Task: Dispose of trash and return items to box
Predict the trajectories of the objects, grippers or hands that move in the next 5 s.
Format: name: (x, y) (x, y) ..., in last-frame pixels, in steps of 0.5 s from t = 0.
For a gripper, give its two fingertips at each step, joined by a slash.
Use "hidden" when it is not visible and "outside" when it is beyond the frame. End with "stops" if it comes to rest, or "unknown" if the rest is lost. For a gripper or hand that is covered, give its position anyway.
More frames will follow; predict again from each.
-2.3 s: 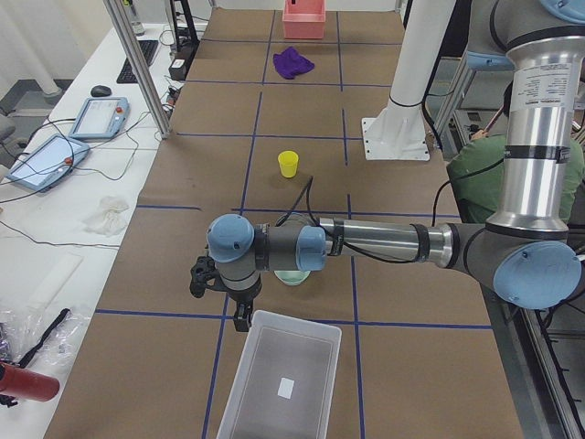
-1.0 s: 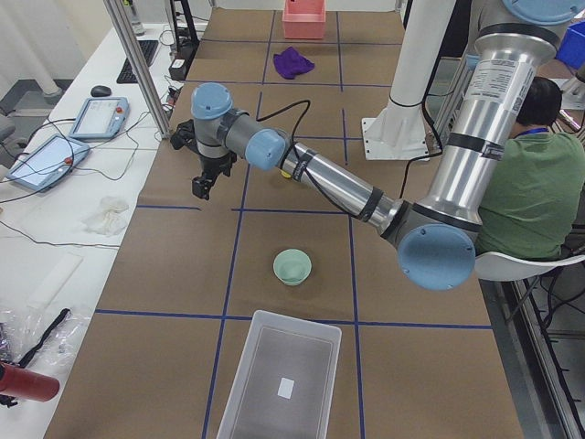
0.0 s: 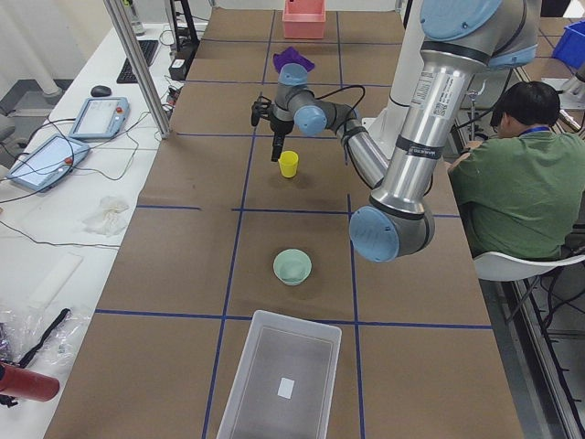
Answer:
yellow cup: (288, 164) (288, 164) (288, 164) (286, 162) (277, 154) (267, 146) (240, 165) (215, 190) (190, 215) (183, 241) (202, 281)
purple cloth: (292, 63) (292, 63) (292, 63) (292, 63) (292, 63) (292, 63) (292, 63) (292, 63) (292, 63) (292, 63) (290, 51)
robot's left gripper: (274, 162)/(277, 144) (288, 170)/(288, 153) (286, 176)/(287, 161) (286, 176)/(287, 166) (290, 166)/(290, 166) (265, 153)/(265, 152) (234, 165)/(234, 164) (200, 194)/(200, 193) (180, 221)/(180, 220) (171, 244)/(172, 244) (173, 290)/(173, 289)
robot's right gripper: (292, 3)/outside (291, 3)/outside (290, 2)/outside (290, 2)/outside (289, 2)/outside (289, 0)/outside (288, 11)/(290, 5) (287, 39)/(288, 32) (290, 57)/(291, 49) (291, 59)/(292, 55) (289, 46)/(289, 46)

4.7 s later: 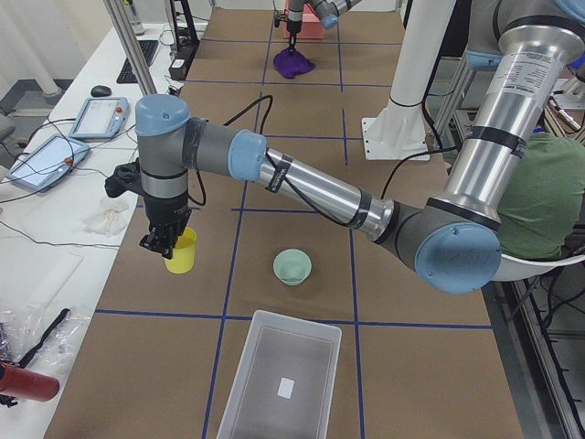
yellow cup: (180, 251) (214, 299) (252, 338) (287, 352) (289, 350) stops
purple cloth: (292, 63) (289, 44) (285, 26) (284, 11) (285, 7) (286, 4) (287, 2) (288, 1) (291, 5) (295, 13) (298, 17)
robot's left gripper: (168, 258)/(169, 257) (188, 312)/(189, 311) (249, 353)/(250, 352) (283, 367)/(283, 365) (286, 354)/(286, 353) (288, 357)/(289, 352) (275, 358)/(285, 328) (260, 319)/(273, 288) (246, 298)/(260, 268) (242, 276)/(253, 247) (266, 277)/(273, 250)
robot's right gripper: (291, 57)/(291, 55) (289, 38)/(289, 37) (285, 10)/(285, 9) outside outside outside outside outside outside outside outside

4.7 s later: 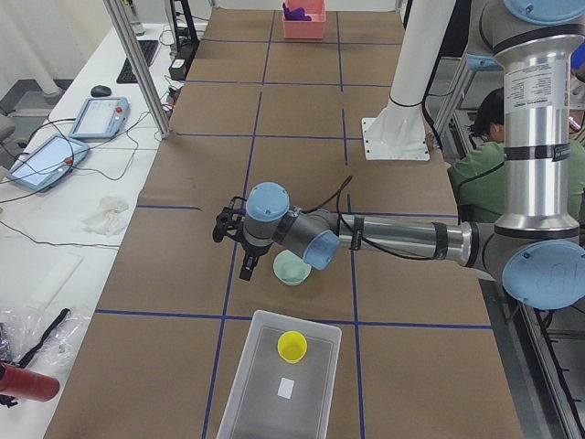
pale green bowl: (292, 267) (292, 267) (292, 267) (292, 267) (292, 267) hidden hidden hidden hidden (234, 299) hidden
robot's left gripper: (249, 274)/(259, 246) (273, 282)/(279, 255) (283, 293)/(288, 267) (287, 294)/(291, 275) (289, 283)/(289, 282) (298, 272)/(298, 271) (293, 257)/(293, 256) (271, 254)/(271, 254) (242, 264)/(243, 263) (228, 308)/(228, 307) (238, 376)/(238, 375)
robot's right gripper: outside outside outside outside outside (292, 0)/outside (286, 9)/(285, 2) (283, 13)/(282, 7) (284, 11)/(283, 5) (289, 8)/(289, 2) (288, 8)/(287, 1)

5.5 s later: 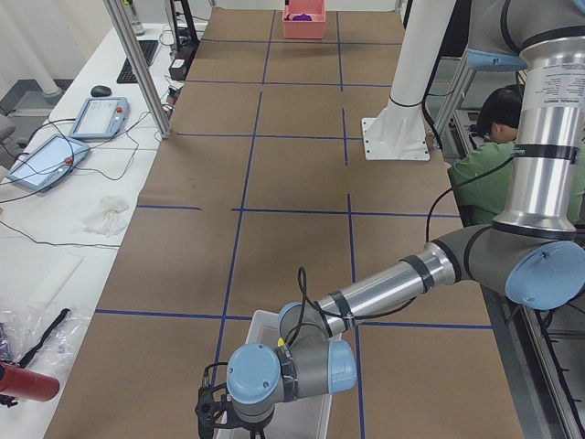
robot's left gripper: (255, 426)/(255, 425) outside/(273, 432) (254, 437)/(252, 393) (203, 371)/(215, 332) (205, 314)/(221, 284) (226, 312)/(241, 281) (247, 324)/(258, 291) (248, 323)/(258, 290) (247, 323)/(257, 290) (247, 323)/(254, 289) (245, 322)/(250, 288)

